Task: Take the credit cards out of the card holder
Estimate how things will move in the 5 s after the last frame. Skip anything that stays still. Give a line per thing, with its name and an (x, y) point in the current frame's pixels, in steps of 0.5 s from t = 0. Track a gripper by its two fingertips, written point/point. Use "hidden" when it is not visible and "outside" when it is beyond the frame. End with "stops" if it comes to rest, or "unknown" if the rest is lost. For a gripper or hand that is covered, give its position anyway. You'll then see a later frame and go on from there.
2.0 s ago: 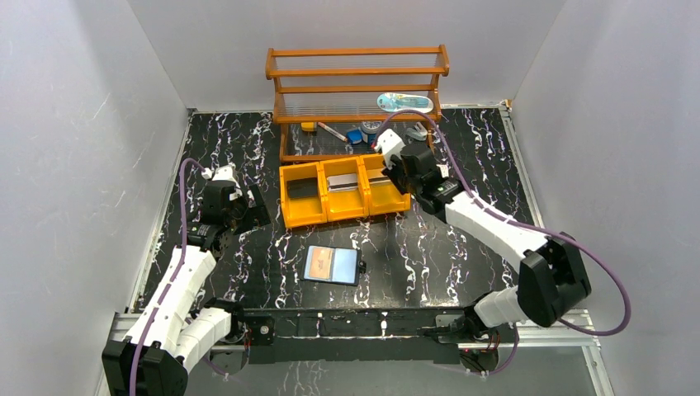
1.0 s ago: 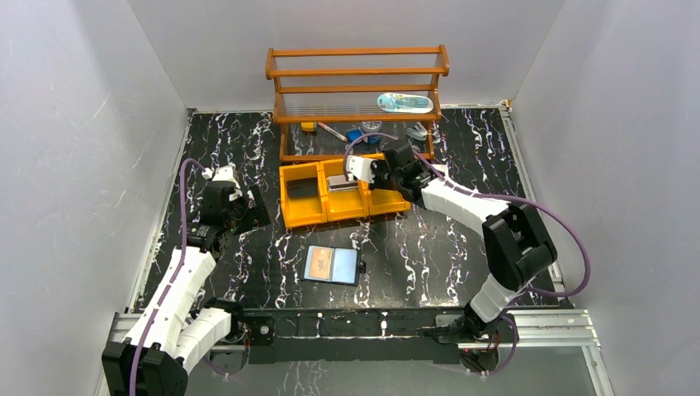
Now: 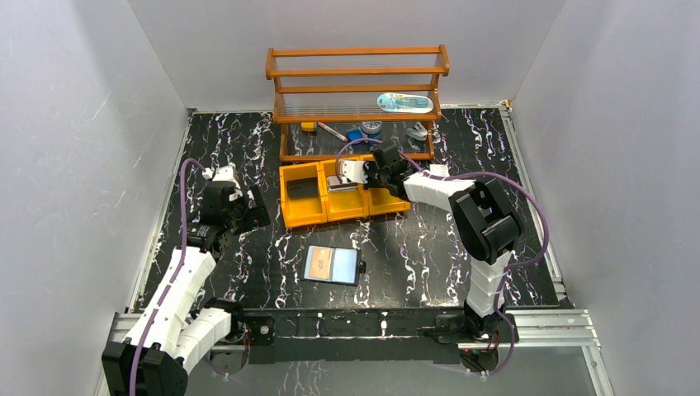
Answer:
robot's right gripper: (379, 171)/(379, 171) (380, 176)/(381, 165) (379, 179)/(382, 162) (378, 174)/(382, 156) (364, 156)/(386, 139) (344, 199)/(368, 199) (325, 230)/(354, 232) (315, 247)/(339, 248) (307, 251)/(330, 252) stops

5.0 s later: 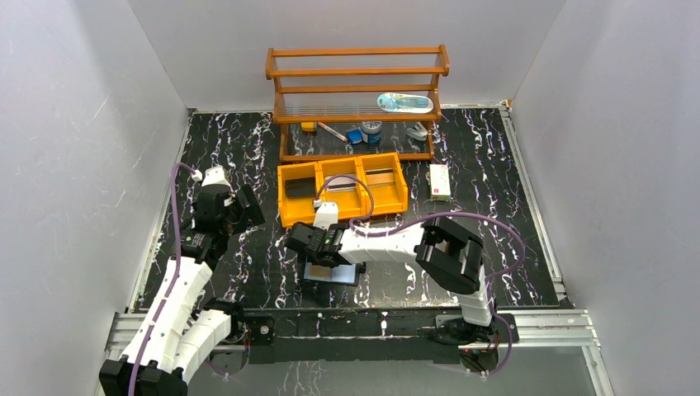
robot's left gripper: (226, 220)/(258, 209) (226, 220)/(259, 209) (226, 220)/(259, 210) (227, 220)/(260, 210) (227, 221)/(260, 210) (229, 221)/(262, 211) (246, 225)/(276, 216) (285, 256)/(302, 245) (301, 266)/(312, 262) (281, 255)/(294, 247) (267, 253)/(281, 242)

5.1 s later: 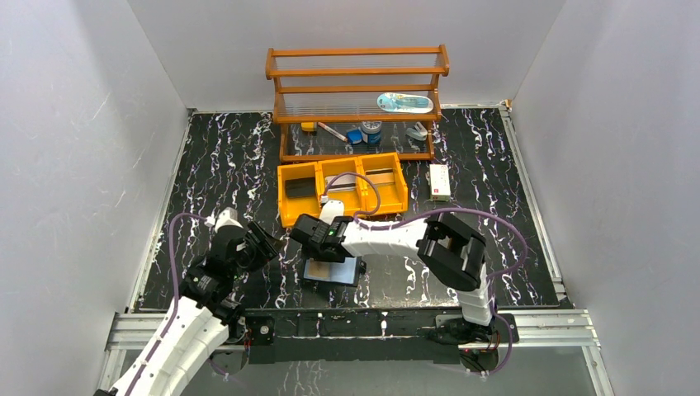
gold credit card: (319, 266) (319, 266) (320, 265) (320, 264) (319, 264) (319, 264) (319, 264) (324, 264) (333, 262) (345, 265) (349, 268)
robot's left gripper: (267, 253)/(282, 242) (266, 254)/(280, 243) (277, 254)/(292, 245) (289, 253)/(303, 245) (295, 257)/(309, 250) (306, 263)/(315, 259) (315, 264)/(318, 263) (320, 268)/(324, 267) (335, 269)/(341, 269) (329, 265)/(338, 265) (314, 263)/(326, 262)
robot's right gripper: (311, 253)/(332, 255) (313, 254)/(332, 255) (315, 252)/(332, 255) (314, 252)/(331, 256) (314, 251)/(331, 256) (314, 251)/(331, 256) (312, 250)/(331, 256) (316, 247)/(341, 254) (340, 243)/(366, 253) (350, 244)/(368, 252) (339, 259)/(356, 264)

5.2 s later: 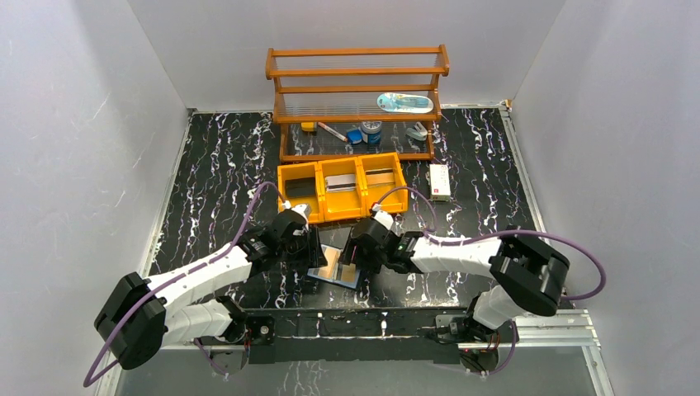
robot's left gripper: (314, 263)/(326, 262) (322, 262)/(334, 262) (327, 264)/(339, 264) (335, 267)/(344, 267) (337, 267)/(346, 267) (334, 270)/(343, 270) (325, 262)/(335, 261) (316, 255)/(326, 253) (322, 264)/(333, 262) (328, 269)/(335, 267) (332, 270)/(334, 269)
robot's right gripper: (339, 259)/(356, 265) (342, 256)/(358, 262) (346, 254)/(359, 259) (349, 252)/(366, 259) (353, 256)/(372, 263) (342, 251)/(360, 258) (344, 242)/(359, 247) (339, 256)/(354, 260) stops

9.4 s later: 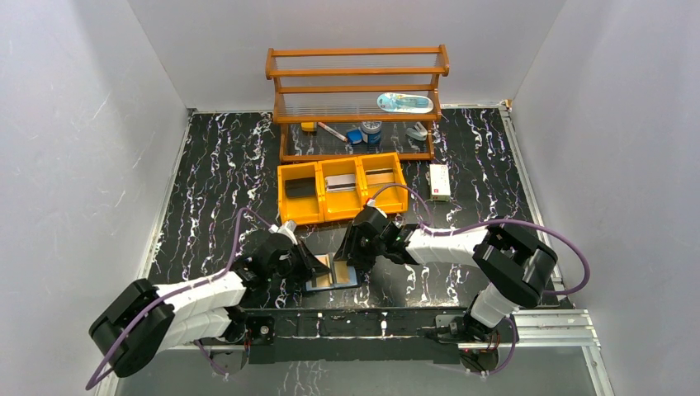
gold credit card: (339, 269) (338, 269) (337, 269) (334, 269) (332, 269) (332, 269) (330, 267) (323, 260) (318, 253) (314, 245) (310, 237)
robot's left gripper: (328, 269)/(330, 269) (324, 271)/(329, 269) (330, 270)/(331, 269) (326, 268)/(327, 268) (326, 268)/(327, 268) (327, 269)/(328, 269) (330, 270)/(331, 270) (321, 264)/(322, 264) (303, 251)/(304, 251) (295, 252)/(296, 251) (313, 227)/(314, 226)
robot's right gripper: (335, 258)/(347, 263) (335, 258)/(347, 263) (334, 258)/(347, 263) (334, 258)/(347, 262) (337, 251)/(350, 255) (329, 259)/(341, 263) (330, 259)/(341, 263) (332, 258)/(345, 263) (323, 254)/(335, 257) (325, 262)/(338, 265) (354, 217)/(370, 223)

